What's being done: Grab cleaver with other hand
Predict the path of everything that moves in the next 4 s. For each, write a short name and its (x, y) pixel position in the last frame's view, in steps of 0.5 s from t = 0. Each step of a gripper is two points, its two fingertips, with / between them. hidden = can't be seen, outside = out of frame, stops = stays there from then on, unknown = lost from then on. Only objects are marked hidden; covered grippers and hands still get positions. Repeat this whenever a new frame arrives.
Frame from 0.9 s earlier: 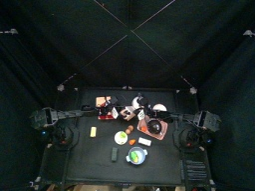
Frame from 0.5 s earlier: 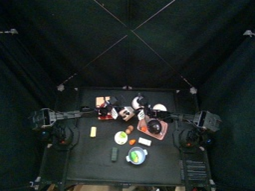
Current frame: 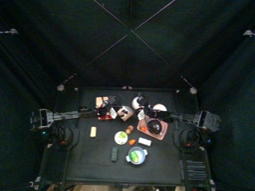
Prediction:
wooden toy cleaver: (121, 111) (120, 110) (116, 109) (114, 116) (112, 129) (112, 133) (112, 131) (113, 130) (113, 135)
left gripper: (121, 108)/(120, 106) (119, 106)/(118, 105) (116, 106)/(115, 105) (113, 114)/(113, 113) (112, 127)/(112, 126) (111, 132)/(111, 130) (111, 131)/(111, 129) (110, 130)/(110, 128) (109, 133)/(109, 132)
right gripper: (134, 113)/(133, 111) (134, 113)/(133, 111) (134, 113)/(133, 111) (134, 116)/(133, 114) (134, 122)/(133, 118) (133, 125)/(133, 120) (132, 126)/(132, 121) (132, 126)/(132, 121) (131, 133)/(131, 127)

